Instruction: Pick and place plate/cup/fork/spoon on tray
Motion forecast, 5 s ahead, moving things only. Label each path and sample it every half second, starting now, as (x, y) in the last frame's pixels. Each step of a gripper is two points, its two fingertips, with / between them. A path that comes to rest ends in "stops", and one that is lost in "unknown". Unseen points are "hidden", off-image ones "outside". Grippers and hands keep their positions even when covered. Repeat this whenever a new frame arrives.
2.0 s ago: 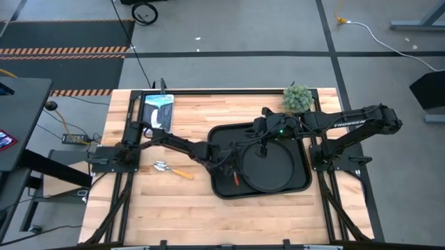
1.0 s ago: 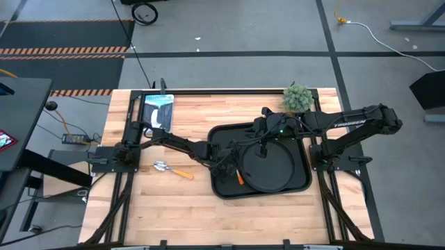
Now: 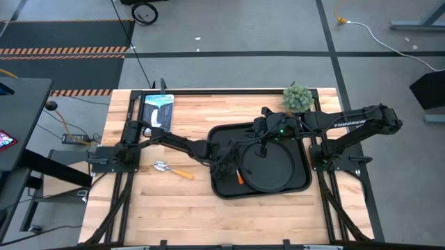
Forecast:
left gripper: (241, 166)/(232, 171) (241, 165)/(232, 171) (241, 165)/(232, 171) (241, 165)/(231, 171) (241, 164)/(231, 170) (239, 158)/(229, 163) (238, 155)/(228, 161) (237, 154)/(229, 160) (237, 152)/(229, 159) (236, 151)/(229, 158) (226, 144)/(224, 155)

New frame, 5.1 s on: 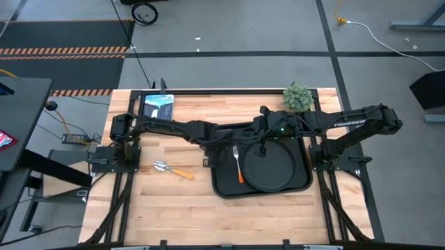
left gripper: (224, 142)/(222, 154) (223, 158)/(222, 170) (221, 167)/(222, 180) (204, 176)/(209, 187) (177, 176)/(184, 185) (169, 164)/(176, 172) (165, 159)/(167, 169) (166, 159)/(167, 168) (172, 156)/(174, 165) (176, 162)/(181, 170) (173, 168)/(180, 175)
right gripper: (242, 130)/(242, 135) (242, 134)/(242, 139) (241, 138)/(242, 144) (242, 145)/(243, 151) (244, 158)/(245, 163) (245, 160)/(245, 164) (245, 160)/(245, 164) (245, 161)/(245, 165) stops

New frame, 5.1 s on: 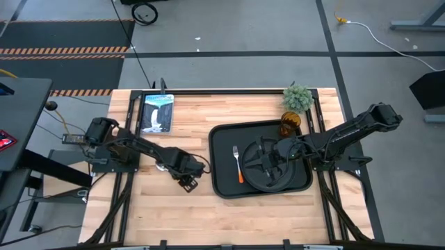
spoon with yellow handle: (173, 173) hidden hidden (168, 178) (167, 178) (166, 178) (171, 177) (191, 171) (215, 163) (226, 163) (228, 166)
left gripper: (172, 169)/(179, 176) (167, 174)/(174, 181) (163, 176)/(172, 180) (162, 175)/(171, 175) (163, 175)/(170, 175) (164, 175)/(169, 176) (170, 173)/(173, 174) (190, 168)/(193, 168) (214, 161)/(217, 162) (225, 161)/(228, 162) (227, 163)/(230, 164)
right gripper: (245, 164)/(245, 167) (245, 164)/(245, 167) (245, 164)/(245, 168) (245, 165)/(245, 168) (245, 165)/(245, 169) (245, 166)/(245, 170) (245, 167)/(245, 170) (244, 169)/(245, 172) (244, 171)/(245, 174) stops

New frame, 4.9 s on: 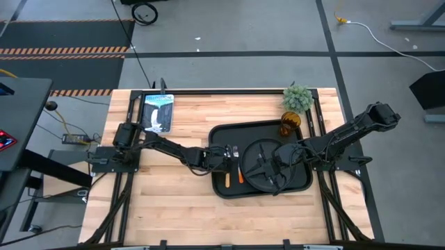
left gripper: (227, 163)/(230, 164) (227, 164)/(231, 165) (227, 164)/(231, 165) (227, 164)/(231, 165) (227, 165)/(232, 165) (226, 165)/(232, 166) (225, 167)/(233, 168) (225, 171)/(233, 172) (225, 175)/(233, 176) (225, 178)/(234, 179) (225, 179)/(234, 180)

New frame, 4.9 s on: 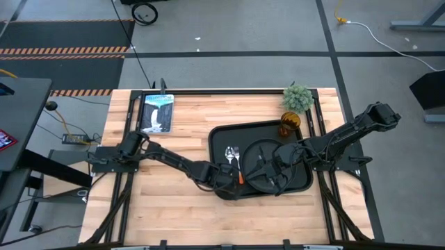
left gripper: (225, 179)/(234, 181) (226, 178)/(234, 179) (225, 176)/(233, 177) (225, 173)/(232, 175) (226, 161)/(234, 162) (227, 155)/(234, 156) (225, 156)/(232, 157) (224, 157)/(232, 157) (224, 155)/(232, 156) (225, 154)/(233, 155) (228, 151)/(235, 151)

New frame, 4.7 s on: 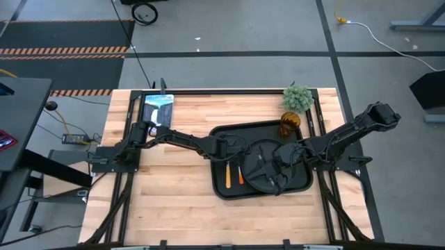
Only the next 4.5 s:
left gripper: (226, 153)/(234, 154) (229, 149)/(235, 149) (231, 145)/(237, 145) (235, 146)/(240, 146) (240, 155)/(242, 157) (244, 165)/(245, 169) (230, 172)/(230, 176) (211, 179)/(211, 183) (202, 176)/(202, 179) (185, 158)/(184, 161)
right gripper: (246, 175)/(248, 178) (251, 165)/(252, 168) (256, 155)/(257, 158) (261, 146)/(262, 150) (266, 140)/(266, 143) (272, 134)/(271, 137) stops

